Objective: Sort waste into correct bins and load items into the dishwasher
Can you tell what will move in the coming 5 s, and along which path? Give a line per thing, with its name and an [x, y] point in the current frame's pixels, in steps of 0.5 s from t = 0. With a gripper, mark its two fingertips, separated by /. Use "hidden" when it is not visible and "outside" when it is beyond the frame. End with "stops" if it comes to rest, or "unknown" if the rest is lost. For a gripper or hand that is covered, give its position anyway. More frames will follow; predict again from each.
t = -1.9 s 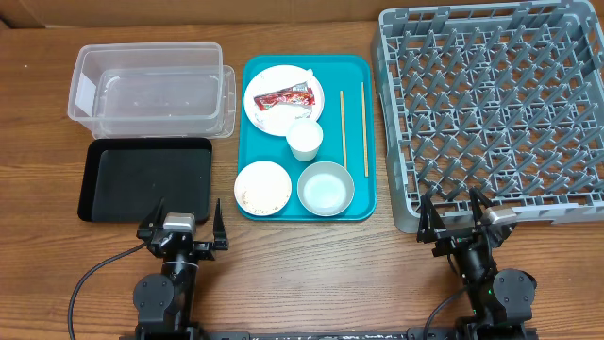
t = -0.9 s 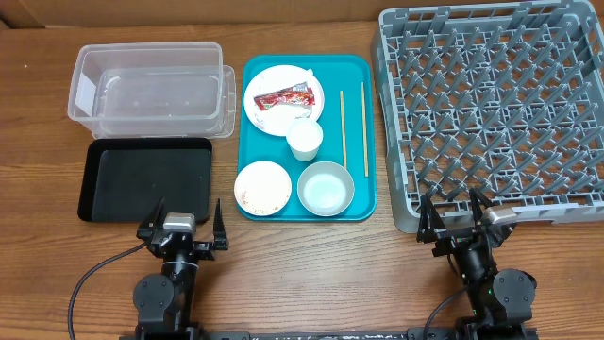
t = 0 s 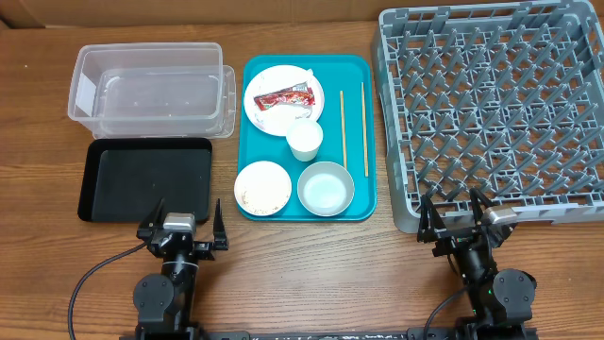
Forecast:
red foil wrapper: [284, 97] [284, 97] [284, 97] [284, 97] [284, 97] [284, 97] [285, 97] [285, 97] [286, 97] [287, 96] [260, 70]
crumpled white napkin: [284, 99] [284, 99] [284, 99] [284, 99] [284, 99] [284, 99] [284, 99] [284, 99] [284, 99] [288, 99] [268, 68]
robot's left gripper: [164, 199]/[216, 201] [164, 199]/[216, 201] [163, 195]/[216, 198] [151, 177]/[211, 184] [159, 87]/[217, 111] [215, 38]/[251, 71] [258, 60]/[282, 91] [274, 76]/[295, 108] [276, 87]/[294, 113] [286, 105]/[288, 108] [279, 75]/[279, 75]
robot's right gripper: [425, 195]/[470, 188] [427, 194]/[472, 188] [430, 191]/[477, 184] [439, 183]/[491, 174] [429, 137]/[483, 127] [404, 114]/[450, 105] [390, 129]/[430, 123] [390, 134]/[429, 128] stops

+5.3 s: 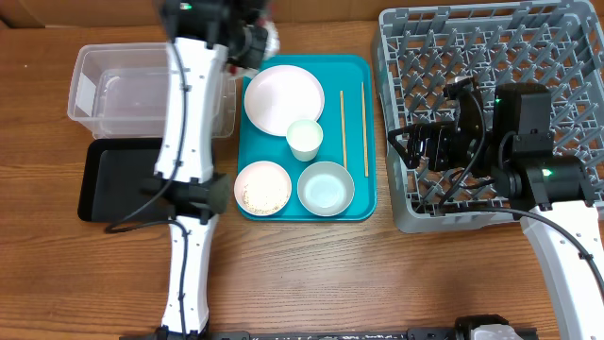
red foil wrapper: [243, 55] [184, 72] [189, 98] stops
crumpled white napkin: [257, 49] [184, 75] [169, 109] stops
white cup: [304, 139] [304, 139] [304, 139] [304, 139] [304, 139] [303, 138] [306, 131] [317, 109] [326, 86] [333, 84] [340, 83]
robot's left gripper: [243, 54]/[244, 54] [160, 80]/[173, 76] [140, 79]/[184, 68] [155, 52]/[208, 45] [255, 118]/[299, 123] [271, 130]/[292, 132] [286, 137]/[287, 137] [301, 102]/[301, 102] [319, 87]/[319, 87] [341, 89]/[341, 89] [341, 88]/[341, 88]
robot's right gripper: [390, 137]/[429, 131] [390, 138]/[429, 133] [390, 138]/[429, 133] [390, 137]/[429, 132] [390, 137]/[429, 132] [390, 137]/[429, 132] [390, 137]/[429, 131] [366, 117]/[390, 110] [349, 107]/[356, 91] [346, 102]/[352, 85] [348, 99]/[353, 82]

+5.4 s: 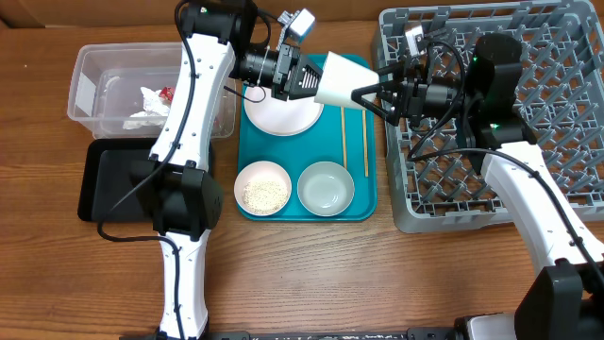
white cup: [345, 82] [376, 72] [418, 90] [438, 143] [440, 185] [431, 195] stops
robot's left gripper: [337, 86]/[338, 85] [326, 88]/[333, 78] [259, 80]/[275, 69] [237, 93]/[266, 89] [234, 92]/[264, 90] [234, 88]/[264, 85] [240, 77]/[279, 74] [246, 141]/[288, 139] [276, 171]/[295, 168] [279, 174]/[294, 171] [286, 178]/[288, 178]
robot's right gripper: [353, 95]/[357, 82] [372, 84]/[376, 74] [420, 89]/[433, 97] [452, 157]/[479, 172] [431, 180]/[460, 192] [424, 177]/[462, 192] [432, 127]/[482, 143] [432, 126]/[483, 140] stops

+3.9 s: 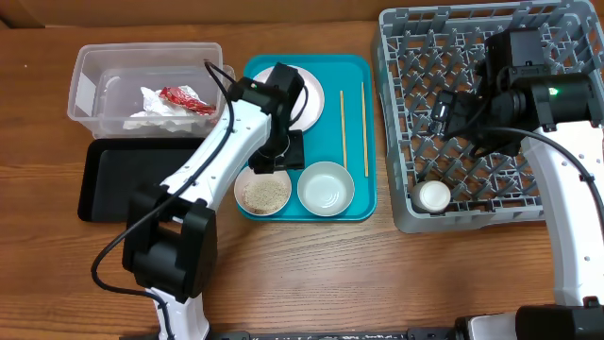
small pink bowl: [262, 188] [260, 187] [259, 185] [257, 184] [243, 153] [186, 142] [166, 156] [162, 158] [154, 153] [144, 146] [139, 142]
white rice: [264, 194] [262, 192] [260, 190] [258, 189] [242, 158] [178, 150] [156, 167] [150, 186] [153, 189] [158, 189] [158, 188]
robot's left gripper: [274, 169]/[296, 167] [279, 174]/[294, 171] [284, 178]/[289, 177] [285, 180]/[285, 180] [276, 143]/[276, 143] [201, 129]/[201, 129] [170, 148]/[170, 148] [160, 153]/[160, 153] [155, 142]/[155, 142] [136, 143]/[136, 143] [126, 137]/[126, 137]

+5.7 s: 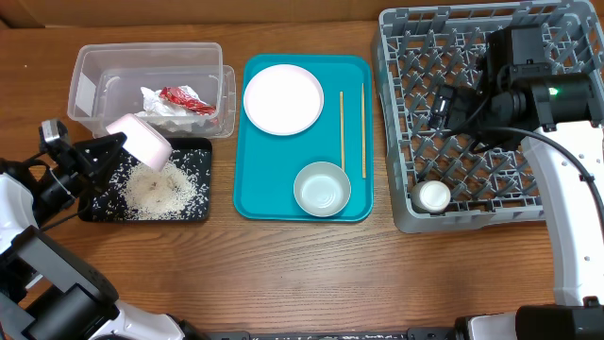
small pink bowl: [140, 142] [164, 126] [222, 131] [259, 153] [269, 160] stops
robot's left gripper: [125, 136]/[125, 136] [142, 126]/[142, 126] [254, 120]/[254, 120] [282, 154]/[282, 154] [287, 160]/[293, 161] [282, 152]/[298, 153] [200, 89]/[222, 86] [93, 106]/[143, 89] [81, 105]/[139, 86] stops
robot's right gripper: [432, 115]/[483, 130] [432, 116]/[483, 130] [432, 116]/[483, 130] [432, 115]/[483, 130] [432, 113]/[483, 128] [411, 100]/[457, 115] [325, 103]/[368, 105] [344, 150]/[377, 150] [348, 179]/[371, 178] [346, 190]/[357, 189] [349, 188]/[358, 186]

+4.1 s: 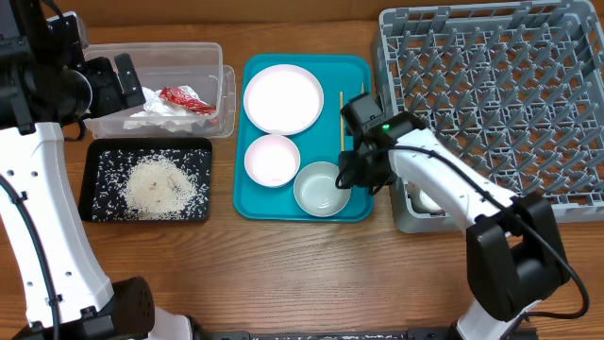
pale grey bowl: [322, 189] [324, 189] [327, 190] [330, 186] [339, 166] [401, 71] [430, 44] [444, 29] [437, 32] [431, 37] [427, 40]
robot's right gripper: [345, 181]/[367, 179] [348, 189]/[357, 188] [348, 187]/[358, 186] [354, 195]/[354, 195] [370, 178]/[370, 178] [446, 63]/[446, 63] [468, 35]/[468, 35] [470, 32]/[470, 32] [464, 35]/[464, 35] [459, 38]/[460, 38] [452, 43]/[453, 43]

